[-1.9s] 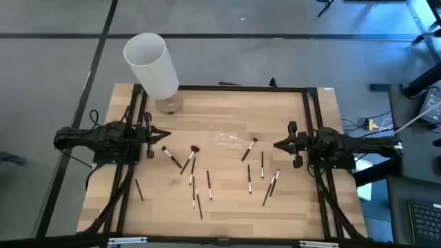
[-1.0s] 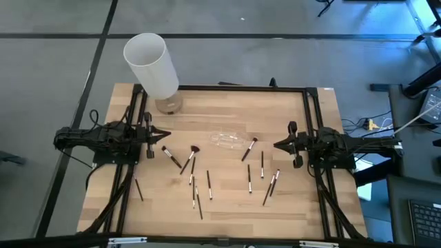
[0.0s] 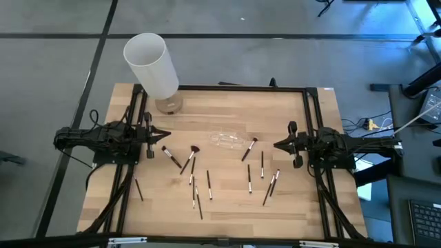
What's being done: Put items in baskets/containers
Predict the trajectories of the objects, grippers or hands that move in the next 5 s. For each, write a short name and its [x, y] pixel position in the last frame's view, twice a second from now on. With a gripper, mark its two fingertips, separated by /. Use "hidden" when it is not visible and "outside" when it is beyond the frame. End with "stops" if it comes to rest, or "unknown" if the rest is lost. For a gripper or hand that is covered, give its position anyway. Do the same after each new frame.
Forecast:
robot's left gripper: [172, 134]/[172, 134] [172, 134]/[172, 134] [172, 134]/[172, 134] [172, 134]/[172, 134] [171, 132]/[171, 132] [171, 131]/[171, 131] [169, 114]/[170, 114] [199, 113]/[199, 114] [236, 111]/[238, 117] [252, 124]/[254, 131] [261, 133]/[263, 140]
robot's right gripper: [273, 147]/[273, 146] [273, 147]/[273, 146] [273, 147]/[273, 146] [273, 147]/[273, 146] [273, 145]/[273, 144] [276, 125]/[277, 124] [275, 123]/[276, 122] [281, 114]/[282, 113] [281, 118]/[281, 117] [279, 122]/[280, 122] [285, 100]/[286, 100]

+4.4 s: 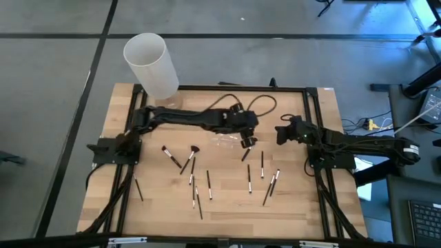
robot's left gripper: [250, 122]/[253, 129] [260, 135]/[262, 141] [255, 132]/[258, 138] [256, 137]/[258, 143] [251, 136]/[253, 143] [250, 139]/[252, 145] [254, 142]/[255, 144] [261, 127]/[262, 129] [244, 109]/[246, 111] [224, 100]/[226, 102] [206, 98]/[208, 100]
robot's right gripper: [276, 127]/[276, 127] [284, 102]/[285, 102] [289, 97]/[293, 95] [289, 100]/[296, 98] [289, 100]/[296, 98] [289, 100]/[295, 98] stops

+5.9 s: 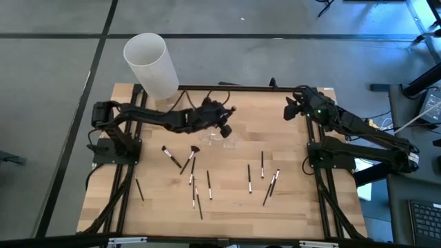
angled makeup brush: [227, 118] [226, 126] [224, 134] stops
robot's left gripper: [231, 112]/[232, 114] [228, 117]/[229, 119] [224, 119]/[226, 122] [218, 116]/[220, 123] [188, 141]/[192, 145] [189, 148]/[192, 152] [188, 151]/[191, 155] stops
robot's right gripper: [286, 98]/[292, 95] [284, 98]/[290, 95] [278, 94]/[285, 91] [271, 94]/[276, 90] [268, 87]/[272, 82] [268, 81]/[272, 75] [259, 82]/[263, 76] stops

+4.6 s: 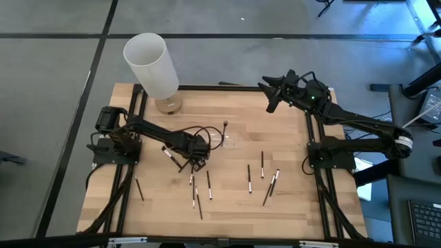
fan makeup brush: [189, 159] [189, 159] [189, 158] [189, 156] [209, 139] [225, 121] hidden hidden hidden [214, 132] [214, 132]
thick round makeup brush: [172, 157] [172, 157] [167, 153] [162, 149] [162, 149] [162, 149] [162, 149] [162, 149] hidden hidden hidden
robot's left gripper: [190, 152]/[195, 158] [190, 150]/[194, 155] [190, 154]/[192, 157] [193, 153]/[194, 154] [215, 134]/[216, 136] [227, 111]/[228, 112] [224, 117]/[226, 118] [220, 118]/[226, 122] [188, 140]/[194, 143] [158, 152]/[164, 151] [152, 146]/[162, 145]
robot's right gripper: [259, 83]/[263, 77] [259, 83]/[263, 77] [259, 83]/[263, 77] [259, 83]/[263, 77] [264, 84]/[268, 78] [265, 84]/[269, 78] [265, 85]/[269, 79] [265, 85]/[269, 79] [264, 88]/[267, 82] [261, 97]/[264, 91] [262, 101]/[264, 95]

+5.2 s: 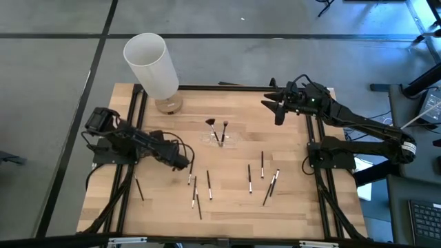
thick round makeup brush: hidden [162, 149] [165, 150] [168, 152] [170, 153] [171, 153] [186, 144] [210, 127] [220, 124] [219, 130] [216, 133]
robot's left gripper: [150, 146]/[160, 144] [152, 144]/[161, 143] [157, 146]/[164, 145] [170, 147]/[172, 147] [170, 148]/[173, 149] [169, 149]/[172, 150] [183, 136]/[186, 137] [212, 119]/[215, 121] [221, 118]/[223, 120] [219, 120]/[224, 122] [215, 123]/[220, 129]
robot's right gripper: [262, 101]/[264, 95] [262, 101]/[264, 95] [262, 101]/[264, 95] [262, 102]/[264, 96] [262, 102]/[264, 96] [262, 102]/[264, 96] [263, 101]/[265, 96] [271, 100]/[274, 94] [273, 101]/[276, 95] [273, 101]/[276, 95] [272, 106]/[274, 100]

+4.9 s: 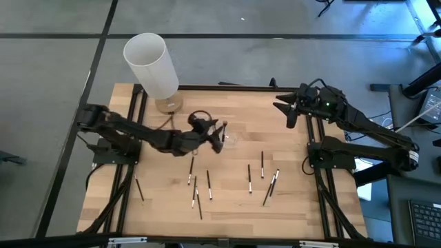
small flat makeup brush: [263, 165] [263, 165] [263, 165] [263, 165] hidden hidden hidden hidden [231, 125] [231, 128] [231, 133]
robot's left gripper: [218, 121]/[224, 126] [218, 144]/[220, 150] [238, 152]/[237, 158] [229, 126]/[231, 131] [206, 114]/[210, 119] [204, 118]/[208, 122] [204, 117]/[208, 122] [193, 114]/[197, 119] [189, 112]/[193, 117] [186, 109]/[191, 114] [186, 108]/[191, 112]
robot's right gripper: [273, 103]/[276, 97] [264, 128]/[265, 122] [277, 154]/[278, 147] [277, 174]/[275, 167] [270, 170]/[266, 164] [268, 167]/[263, 164] [264, 170]/[263, 169] [251, 163]/[251, 162] [229, 123]/[229, 121] [232, 127]/[233, 126] [231, 130]/[233, 126]

